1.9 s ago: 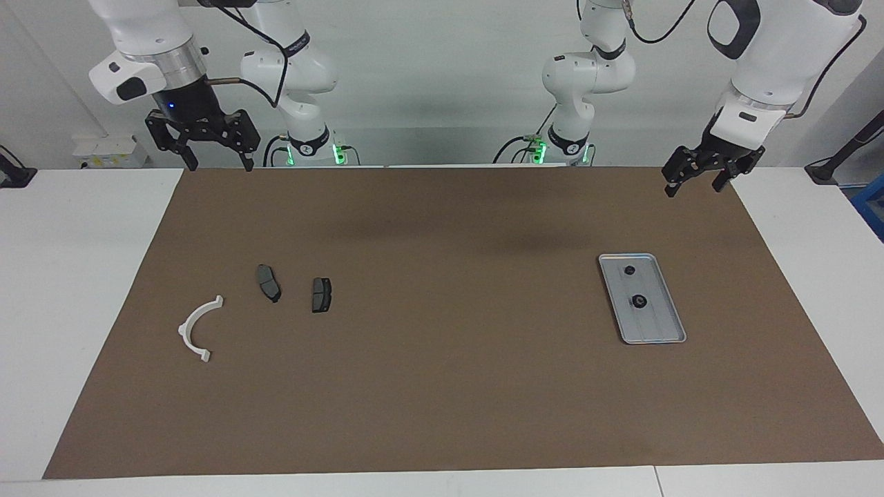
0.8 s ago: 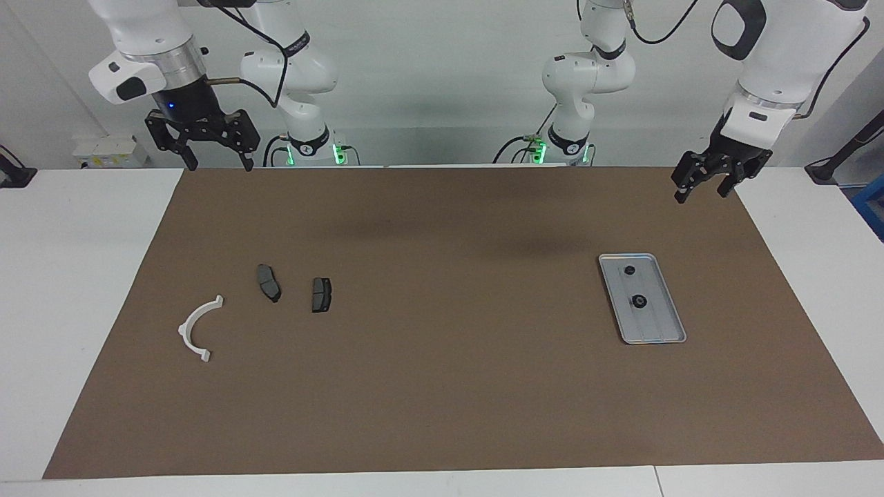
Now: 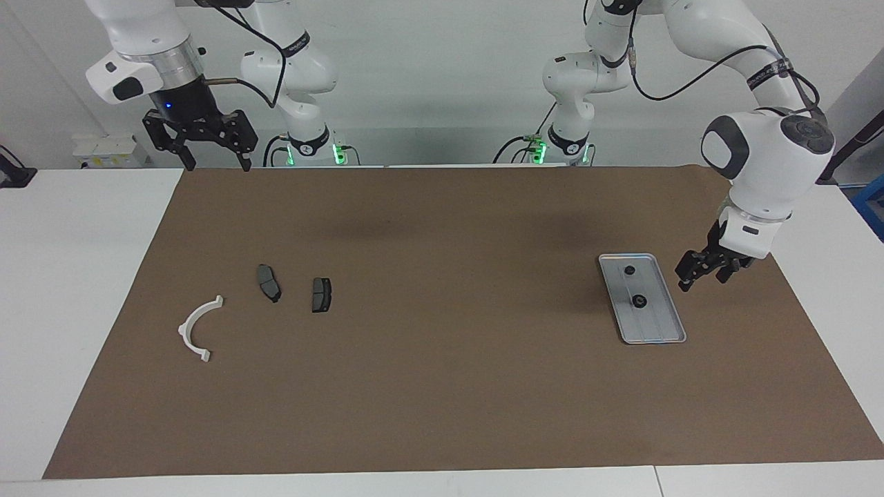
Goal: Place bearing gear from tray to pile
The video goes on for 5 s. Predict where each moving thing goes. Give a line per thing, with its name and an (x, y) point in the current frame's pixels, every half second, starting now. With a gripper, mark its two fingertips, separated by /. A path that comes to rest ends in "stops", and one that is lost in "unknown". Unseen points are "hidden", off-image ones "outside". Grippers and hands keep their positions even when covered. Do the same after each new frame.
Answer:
larger black bearing gear: (638, 301) (638, 301) (638, 301) (638, 301) (638, 301) (638, 301) (646, 292) (605, 291) (542, 297) (508, 306) (489, 307)
robot's left gripper: (687, 288)/(721, 280) (658, 319)/(693, 310) (644, 320)/(678, 310) (631, 313)/(663, 303) (633, 310)/(656, 302) (638, 307)/(650, 303) (667, 293)/(678, 288) (577, 292)/(589, 285) (516, 301)/(528, 294) (506, 317)/(517, 310) (486, 312)/(496, 306)
robot's right gripper: (194, 167)/(245, 168) (195, 167)/(247, 168) (198, 167)/(249, 168) (203, 168)/(254, 168) (216, 166)/(267, 167) (219, 167)/(269, 168) (220, 167)/(270, 169) (251, 174)/(299, 178) (253, 176)/(300, 180) (263, 185)/(310, 188) (301, 203)/(345, 210)

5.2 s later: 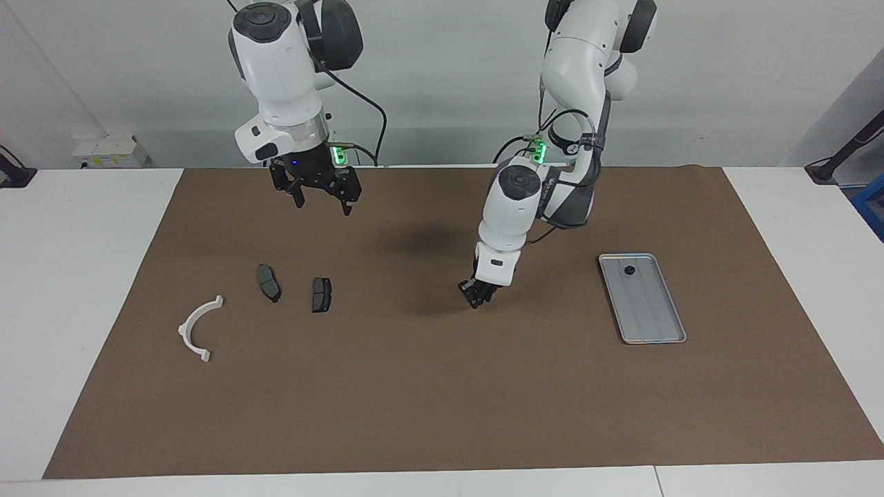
larger black bearing gear: (474, 301) (478, 302) (479, 301) (479, 301) (479, 301) (479, 301) (479, 301) (479, 301) (480, 301) (481, 302) (432, 294)
robot's left gripper: (474, 307)/(485, 302) (477, 309)/(488, 304) (475, 310)/(501, 295) (593, 291)/(626, 272) (700, 272)/(735, 257) (671, 270)/(705, 259) (631, 261)/(662, 250) (623, 261)/(653, 251) (621, 266)/(650, 256) (620, 270)/(647, 260) (620, 272)/(644, 263)
robot's right gripper: (303, 205)/(346, 212) (303, 205)/(346, 212) (303, 205)/(346, 212) (355, 211)/(395, 222) (435, 241)/(472, 255) (466, 287)/(501, 303) (468, 300)/(499, 315) (470, 296)/(500, 310) (470, 297)/(495, 309) (475, 301)/(488, 307) (433, 292)/(447, 296)

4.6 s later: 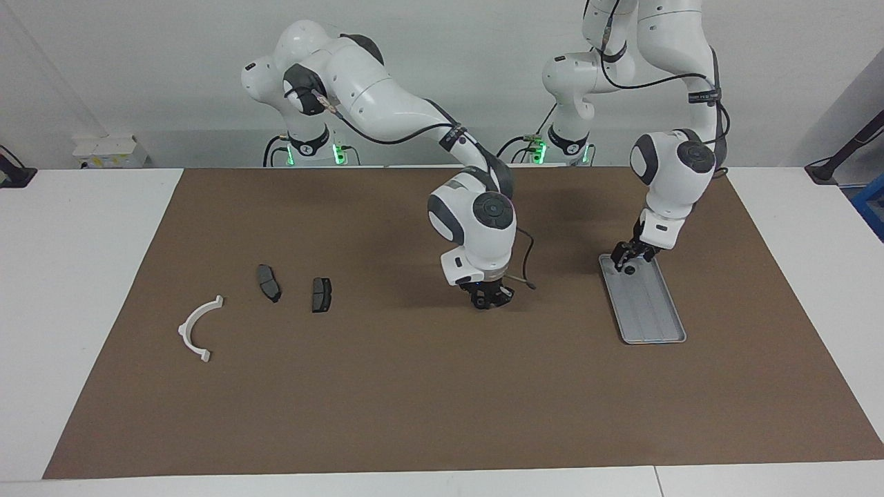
larger black bearing gear: (481, 302) (420, 294) (306, 321) (261, 339) (253, 352) stops
smaller black bearing gear: (630, 269) (630, 269) (630, 269) (638, 267) (600, 262) (515, 272) (471, 288) stops
robot's left gripper: (620, 271)/(646, 261) (620, 272)/(644, 263) (626, 271)/(636, 267) (636, 269)/(644, 267) (595, 264)/(603, 260) (496, 273)/(504, 270) (460, 288)/(468, 285) (459, 291)/(471, 286) (465, 299)/(496, 283) (591, 302)/(629, 286) (716, 255)/(758, 241)
robot's right gripper: (475, 301)/(487, 306) (414, 290)/(429, 294) (281, 318)/(299, 316) (251, 345)/(268, 342) (246, 360)/(261, 357) (240, 358)/(269, 353) (242, 313)/(289, 307) (286, 279)/(332, 278) (290, 276)/(336, 278) (395, 262)/(434, 274) (455, 277)/(490, 291)

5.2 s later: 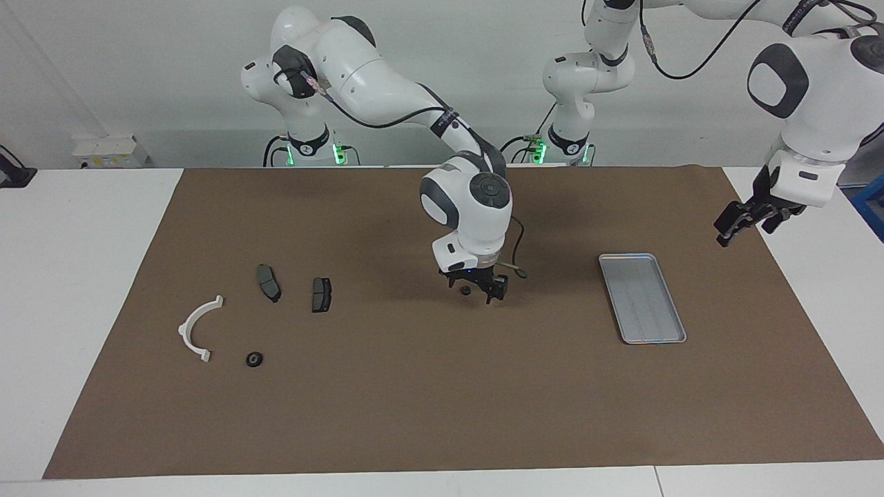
smaller black bearing gear: (466, 290) (466, 290) (466, 290) (466, 290) (471, 293) (469, 293) (376, 297) (311, 336) (298, 352) stops
robot's left gripper: (725, 242)/(766, 230) (693, 225)/(732, 214) (700, 193)/(740, 182) (702, 176)/(743, 165) (722, 168)/(763, 156) (720, 165)/(760, 153) (680, 160)/(720, 149) stops
robot's right gripper: (453, 287)/(487, 302) (450, 292)/(484, 308) (456, 291)/(486, 305) (456, 290)/(483, 302) (465, 293)/(476, 298) (463, 293)/(471, 297) (368, 297)/(379, 299) (298, 348)/(309, 347) (290, 359)/(301, 358) (285, 360)/(300, 358) (267, 357)/(309, 352)

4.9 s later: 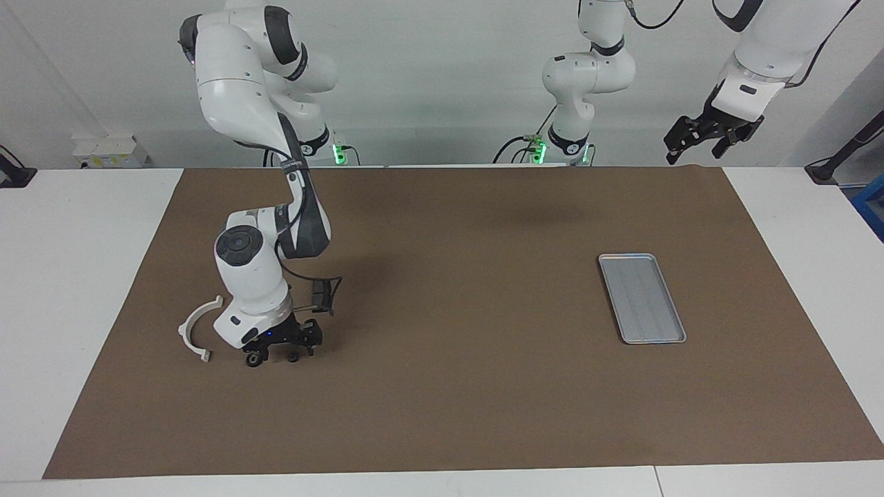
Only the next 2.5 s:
robot's right gripper: (269, 357)/(309, 353) (262, 348)/(306, 343) (239, 290)/(287, 288) (204, 176)/(256, 177) (198, 151)/(250, 152) (206, 164)/(257, 165)

